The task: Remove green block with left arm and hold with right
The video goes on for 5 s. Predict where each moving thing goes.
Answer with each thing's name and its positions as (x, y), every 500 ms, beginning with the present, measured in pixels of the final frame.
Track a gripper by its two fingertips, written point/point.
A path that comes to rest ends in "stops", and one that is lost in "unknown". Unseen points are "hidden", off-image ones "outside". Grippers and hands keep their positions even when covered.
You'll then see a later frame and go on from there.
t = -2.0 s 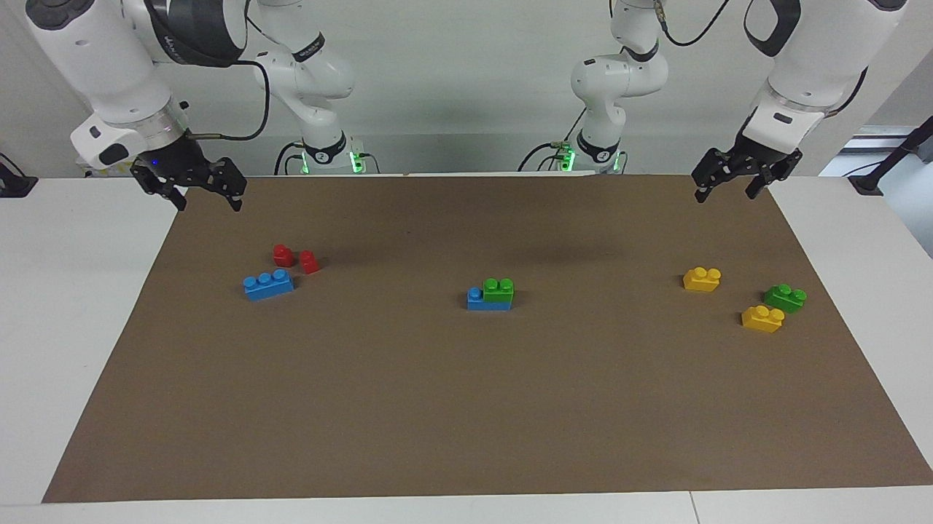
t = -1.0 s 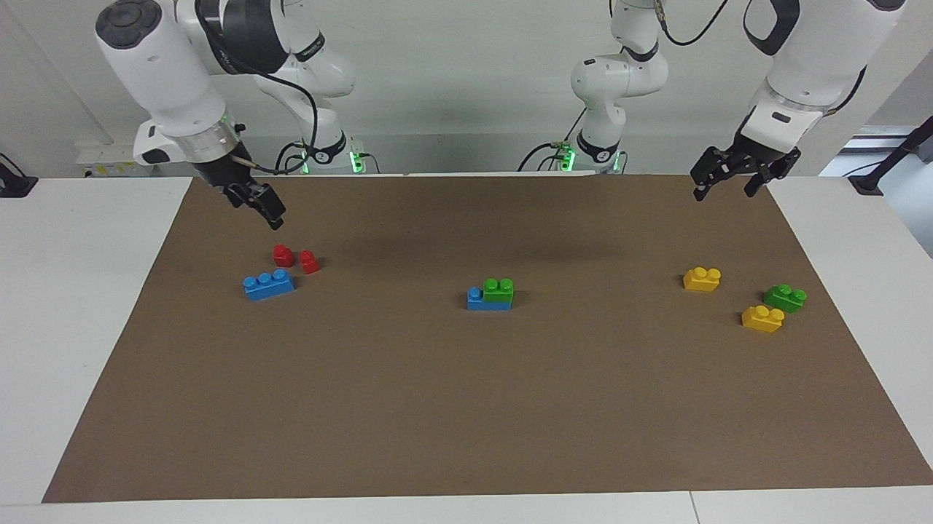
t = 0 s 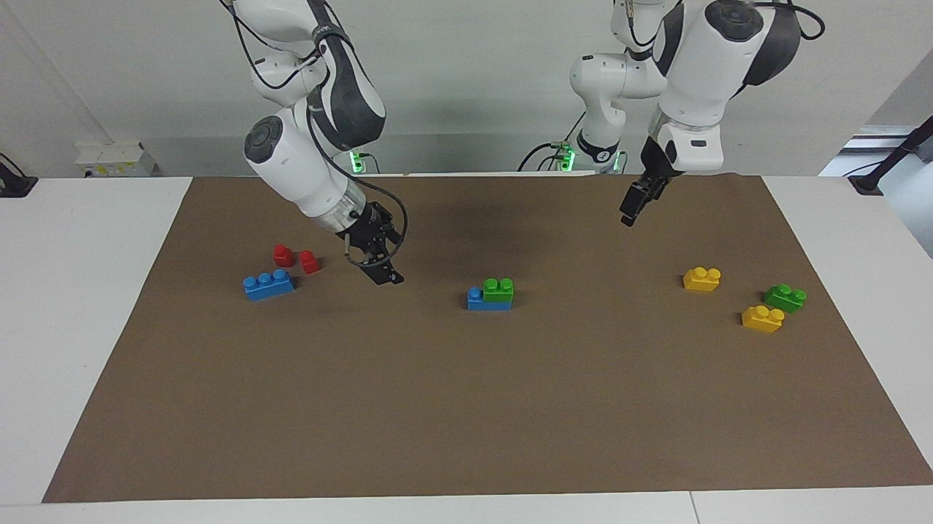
green block: (499, 290) (499, 290) (499, 290) (499, 290) (499, 290) (498, 286) (497, 285) (497, 285) (516, 271) (570, 267) (652, 281)
long blue block: (490, 298) (490, 298) (490, 298) (490, 298) (490, 298) (489, 295) (488, 294) (488, 295) (487, 296) (442, 296) (347, 294)
robot's left gripper: (618, 227)/(634, 199) (576, 233)/(576, 202) (539, 259)/(534, 228) (521, 278)/(511, 247) (518, 288)/(507, 256) (510, 302)/(500, 270) (509, 304)/(501, 273) (498, 293)/(497, 282) (505, 284)/(504, 272) (566, 271)/(567, 259) (655, 289)/(656, 276)
robot's right gripper: (410, 250)/(408, 286) (438, 263)/(436, 298) (456, 273)/(455, 307) (470, 279)/(469, 311) (475, 283)/(475, 311) (477, 293)/(477, 305) (477, 293)/(477, 305) (476, 295)/(476, 306) (476, 295)/(476, 307) (457, 303)/(456, 315) (338, 296)/(337, 310)

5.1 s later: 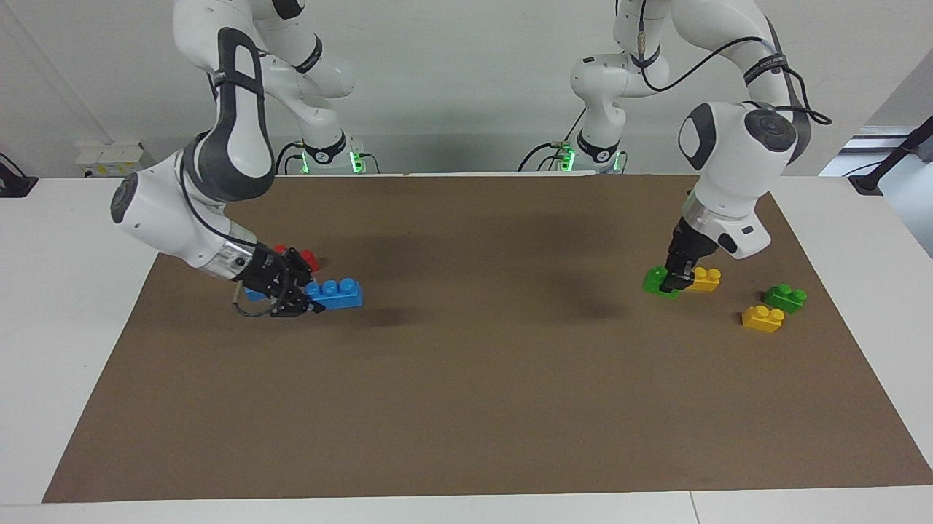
green block: (663, 282) (693, 303) (700, 327) (700, 333) stops
long blue block: (334, 294) (292, 296) (297, 307) (304, 310) stops
robot's left gripper: (666, 290)/(667, 278) (701, 310)/(702, 298) (705, 334)/(705, 322) (704, 342)/(704, 330) (705, 349)/(708, 325) (714, 348)/(719, 318) (726, 306)/(748, 283) (723, 238)/(762, 227) (715, 196)/(760, 190) stops
robot's right gripper: (325, 295)/(323, 310) (285, 297)/(284, 310) (289, 308)/(288, 320) (297, 311)/(296, 326) (293, 298)/(292, 331) (260, 266)/(272, 296) (225, 211)/(262, 224) (198, 192)/(247, 193) (190, 198)/(240, 200) stops

